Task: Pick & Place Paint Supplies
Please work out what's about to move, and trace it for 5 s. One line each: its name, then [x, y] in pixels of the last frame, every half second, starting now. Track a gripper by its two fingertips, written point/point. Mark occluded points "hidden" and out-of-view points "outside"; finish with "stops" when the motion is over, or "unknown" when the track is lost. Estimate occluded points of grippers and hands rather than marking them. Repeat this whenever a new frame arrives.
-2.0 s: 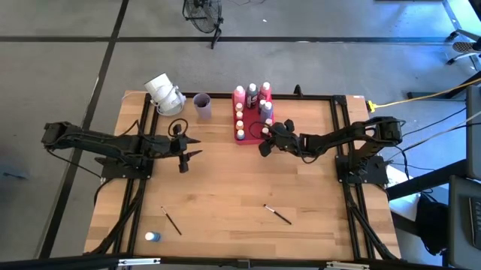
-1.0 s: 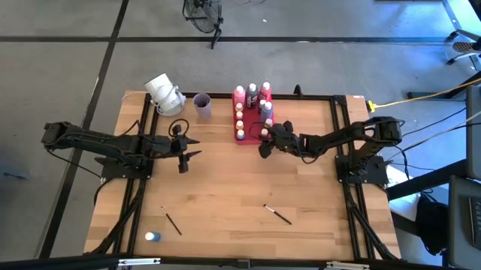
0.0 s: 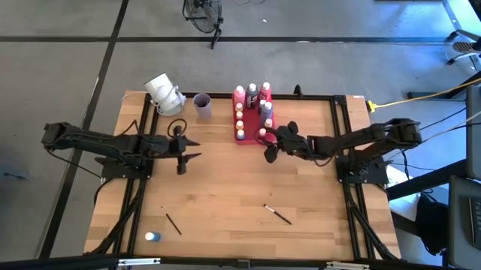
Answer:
robot's left gripper: [201, 145]/[202, 153] [201, 147]/[201, 155] [201, 150]/[201, 158] [200, 150]/[200, 158] [200, 152]/[200, 160] [201, 155]/[200, 163] [201, 155]/[201, 163] [203, 158]/[201, 166] [203, 158]/[201, 166] [202, 158]/[201, 166] [202, 162]/[200, 169]
robot's right gripper: [261, 139]/[269, 131] [263, 183]/[263, 173] [267, 195]/[268, 185] [269, 204]/[273, 194] [267, 208]/[272, 199] [265, 208]/[269, 198] [263, 208]/[267, 199] [264, 211]/[268, 201] [263, 208]/[267, 199] [263, 204]/[266, 197] [262, 200]/[263, 197]

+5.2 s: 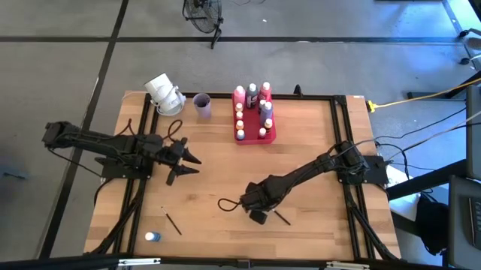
robot's left gripper: [201, 164]/[199, 172] [201, 166]/[199, 174] [200, 168]/[198, 176] [200, 169]/[198, 177] [200, 169]/[198, 177] [200, 169]/[198, 177] [200, 169]/[198, 177] [200, 169]/[198, 177] [201, 166]/[198, 175] [199, 184]/[194, 193] [206, 188]/[200, 197]
robot's right gripper: [262, 200]/[263, 198] [264, 202]/[265, 201] [266, 205]/[267, 203] [267, 206]/[268, 204] [269, 207]/[270, 205] [269, 207]/[270, 206] [270, 206]/[271, 206] [267, 202]/[267, 202] [229, 195]/[229, 195] [207, 191]/[207, 191] [199, 192]/[199, 192]

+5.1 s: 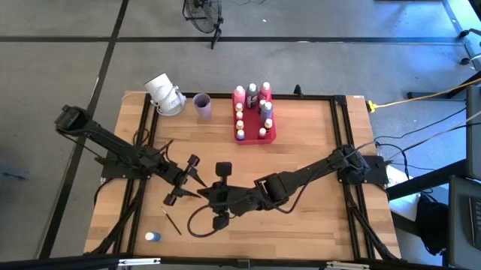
black-handled paintbrush: hidden hidden [197, 189] [198, 188] [198, 180] [194, 152] [191, 124] [193, 101] [196, 94] hidden hidden
robot's left gripper: [207, 188]/[201, 198] [209, 189]/[204, 199] [209, 186]/[205, 195] [210, 185]/[209, 187] [212, 182]/[212, 182] [207, 148]/[207, 149] [194, 123]/[195, 124] [195, 95]/[195, 95] [204, 89]/[204, 90] stops
robot's right gripper: [198, 191]/[198, 191] [196, 186]/[196, 186] [196, 185]/[196, 185] [198, 185]/[198, 185] [201, 187]/[203, 179] [228, 191]/[235, 180] [247, 181]/[255, 172] [252, 181]/[260, 173] stops

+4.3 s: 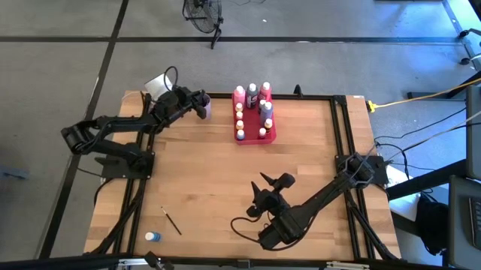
robot's left gripper: [204, 91]/[205, 91] [205, 92]/[206, 93] [203, 90]/[205, 92] [204, 94]/[206, 96] [209, 134]/[208, 138] [202, 169]/[200, 172] [191, 167]/[189, 171] [178, 182]/[173, 188] [175, 193]/[162, 202] [168, 201]/[154, 207] [153, 206]/[141, 210]
robot's right gripper: [252, 181]/[261, 172] [253, 181]/[261, 173] [253, 182]/[261, 173] [253, 181]/[262, 172] [254, 182]/[262, 173] [253, 184]/[261, 175] [252, 183]/[260, 175] [251, 184]/[260, 175] [246, 187]/[254, 179] [236, 195]/[244, 186] [223, 207]/[230, 197]

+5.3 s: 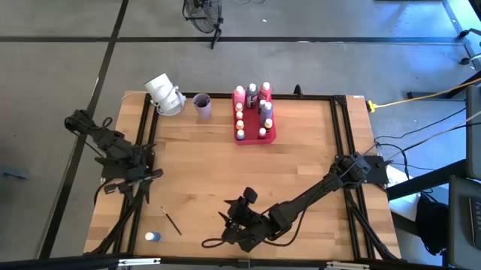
robot's left gripper: [147, 205]/[137, 208] [152, 210]/[143, 214] [153, 209]/[145, 213] [147, 212]/[132, 217] [137, 217]/[122, 219] [143, 218]/[128, 222] [157, 214]/[143, 220] [162, 214]/[149, 221] [167, 216]/[154, 224] [166, 222]/[153, 228] [165, 223]/[153, 229]

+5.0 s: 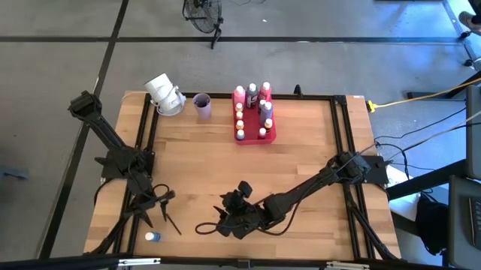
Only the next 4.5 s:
robot's left gripper: [165, 223]/[153, 229] [159, 225]/[147, 229] [154, 227]/[142, 230] [154, 228]/[142, 231] [160, 226]/[148, 229] [162, 227]/[149, 231] [165, 225]/[153, 230] [174, 207]/[166, 217] [163, 213]/[157, 221] [171, 206]/[166, 215]
robot's right gripper: [214, 205]/[220, 196] [213, 203]/[219, 194] [212, 202]/[218, 192] [211, 200]/[217, 190] [210, 199]/[216, 189] [211, 202]/[216, 192] [211, 205]/[216, 195] [211, 205]/[216, 194] [210, 209]/[214, 197] [214, 224]/[218, 212]

